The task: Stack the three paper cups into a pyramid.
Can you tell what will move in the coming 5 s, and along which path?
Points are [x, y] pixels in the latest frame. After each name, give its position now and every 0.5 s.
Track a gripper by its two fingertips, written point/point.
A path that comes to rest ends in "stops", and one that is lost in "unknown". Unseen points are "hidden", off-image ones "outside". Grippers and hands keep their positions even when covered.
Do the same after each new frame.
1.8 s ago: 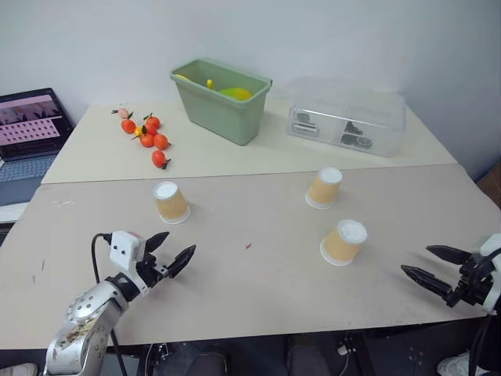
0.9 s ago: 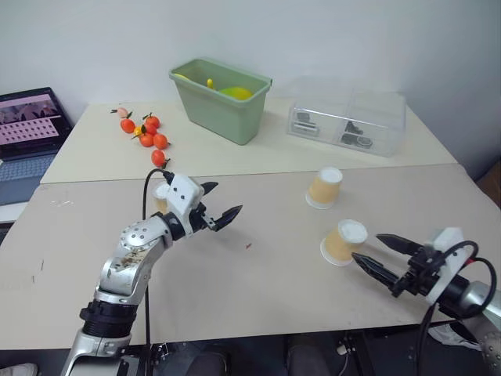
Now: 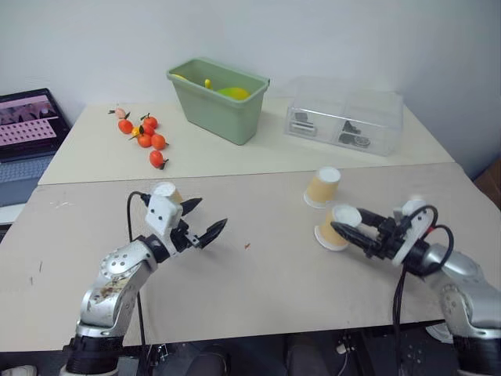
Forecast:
tan paper cup: [337, 228] [259, 217] [225, 218] [233, 218] stops
tan paper cup: [323, 188] [323, 188] [323, 188] hidden [323, 188] [320, 187] [319, 186] [316, 186] [305, 186] [281, 209] [269, 216]
left gripper: [203, 198]/[228, 218] [168, 203]/[200, 217] [160, 201]/[195, 212] [169, 197]/[202, 209] [184, 195]/[214, 209] [198, 201]/[224, 220] [203, 206]/[227, 228] [197, 208]/[222, 228] [181, 208]/[208, 224] [172, 208]/[201, 221] [173, 208]/[202, 220]
right gripper: [351, 208]/[330, 222] [270, 193]/[256, 215] [232, 193]/[220, 219] [257, 174]/[247, 192] [328, 177]/[315, 190] [363, 181]/[343, 194] [349, 174]/[327, 189] [332, 168]/[313, 183] [315, 164]/[300, 180] [289, 183]/[279, 206] [271, 192]/[264, 217]

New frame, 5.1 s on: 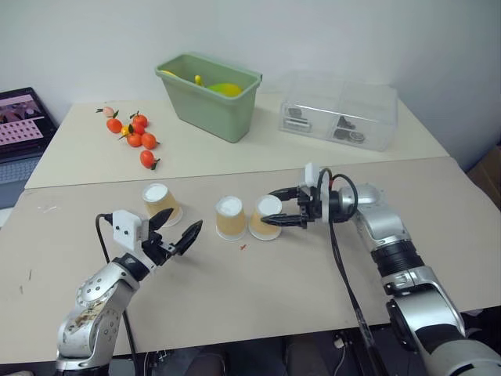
tan paper cup: [164, 204] [164, 204] [164, 204] [166, 204] [167, 203] [171, 202] [182, 196] [212, 157] [252, 156] [251, 180] [247, 187]
left gripper: [174, 208]/[203, 219] [172, 210]/[201, 221] [172, 204]/[201, 211] [154, 208]/[184, 211] [150, 199]/[181, 202] [157, 182]/[187, 185] [174, 169]/[195, 172] [210, 123]/[231, 132] [271, 117]/[284, 134] [272, 145]/[282, 163] [269, 154]/[278, 172]
right gripper: [268, 193]/[261, 219] [258, 195]/[252, 223] [298, 176]/[294, 199] [319, 173]/[311, 195] [323, 170]/[313, 192] [325, 170]/[313, 191] [327, 173]/[314, 194] [327, 177]/[313, 197] [329, 184]/[315, 204] [325, 191]/[314, 217] [325, 187]/[315, 216]

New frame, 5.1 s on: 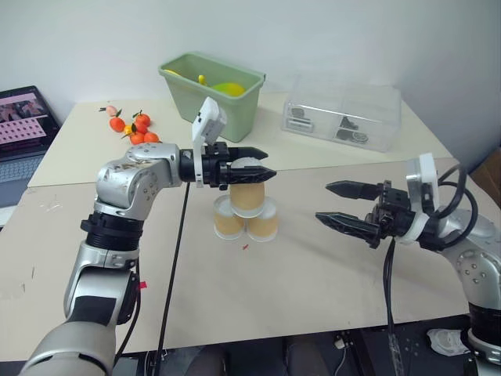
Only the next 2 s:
left gripper: [268, 155]/[277, 173] [265, 154]/[275, 170] [262, 132]/[278, 154] [217, 127]/[238, 141] [156, 152]/[183, 153]
right gripper: [326, 186]/[315, 215] [326, 186]/[315, 214] [325, 186]/[314, 213] [342, 186]/[327, 206] [369, 185]/[347, 197]

